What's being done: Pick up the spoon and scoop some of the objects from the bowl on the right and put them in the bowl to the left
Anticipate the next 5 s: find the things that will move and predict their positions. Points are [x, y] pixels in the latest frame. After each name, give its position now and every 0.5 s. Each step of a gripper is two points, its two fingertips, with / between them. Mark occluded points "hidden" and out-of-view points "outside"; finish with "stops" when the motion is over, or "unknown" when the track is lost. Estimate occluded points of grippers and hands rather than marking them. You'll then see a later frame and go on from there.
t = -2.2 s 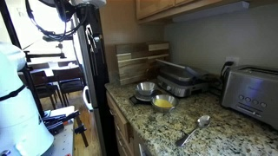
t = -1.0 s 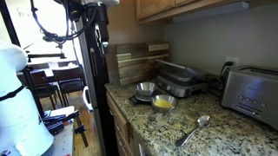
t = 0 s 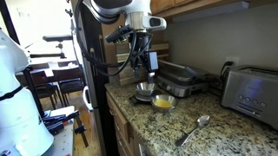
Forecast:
black robot gripper: [137, 78]/[150, 83] [140, 79]/[154, 85] [153, 85]/[168, 91] [169, 95]/[188, 105] [176, 102]/[196, 114] [178, 106]/[198, 120] [183, 114]/[205, 129] [188, 120]/[212, 135] [190, 122]/[211, 135] [191, 123]/[206, 134] [195, 128]/[198, 130]

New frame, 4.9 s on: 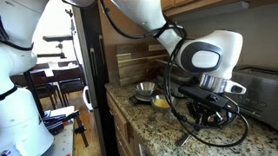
metal spoon: [192, 130] [191, 130] [191, 130] [191, 130] [191, 130] [191, 130] [191, 130] [191, 129] [192, 126] [189, 115] [176, 99]
black robot gripper: [195, 128]/[198, 130] [194, 127]/[197, 130] [194, 117]/[198, 120] [191, 114]/[203, 121] [187, 117]/[205, 127] [184, 120]/[206, 132] [186, 123]/[199, 133] [192, 128]/[194, 130] [193, 125]/[196, 127] [190, 114]/[193, 115] [177, 99]/[180, 100]

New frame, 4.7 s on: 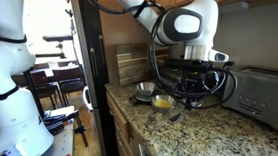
metal spoon: [187, 110] [171, 95] [162, 91] [162, 91] [162, 91] [162, 92] [163, 94] [164, 95] [166, 97] [168, 98] [169, 99]
black robot gripper: [187, 109]/[190, 110] [173, 94]/[175, 95] [164, 92]/[166, 92] [163, 93]/[166, 93] [162, 94]/[165, 94] [162, 95]/[164, 95] [163, 97]/[166, 97] [164, 99]/[167, 99] [166, 101]/[169, 101] [168, 102]/[170, 101] [168, 103]/[171, 102]

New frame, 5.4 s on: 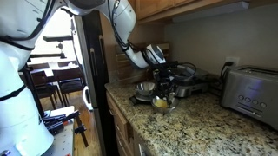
metal spoon: [169, 100] [167, 100] [165, 100] [163, 101] [162, 99] [161, 96] [160, 93] [157, 88] [155, 84] [153, 81] [153, 81]
black robot gripper: [168, 103]/[171, 102] [166, 104]/[169, 103] [164, 105]/[166, 105] [161, 106]/[164, 106] [161, 104]/[164, 104] [161, 101]/[163, 101] [159, 98]/[162, 98] [156, 92]/[159, 92] [155, 88]/[157, 88] [153, 84]/[156, 84] [154, 83]/[156, 83]

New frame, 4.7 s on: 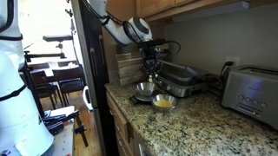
black robot gripper: [153, 82]/[155, 82] [154, 84]/[156, 83] [156, 85]/[158, 84] [156, 85]/[158, 84] [156, 85]/[157, 84] [156, 84]/[157, 83] [156, 82]/[157, 80] [156, 79]/[157, 77] [156, 75]/[157, 74] [154, 77]/[155, 75] [152, 79]/[153, 77]

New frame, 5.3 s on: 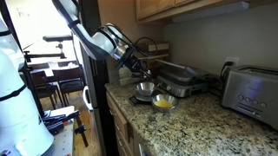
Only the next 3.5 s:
metal spoon: [151, 79] [157, 87] [161, 88] [166, 90] [175, 104] [184, 117] [186, 125] [186, 127]
black robot gripper: [150, 80]/[152, 78] [155, 85]/[157, 85] [161, 87]/[163, 87] [167, 89]/[170, 89] [176, 102]/[179, 103] [185, 115]/[188, 116] [187, 123]/[190, 125] [183, 119]/[192, 124]

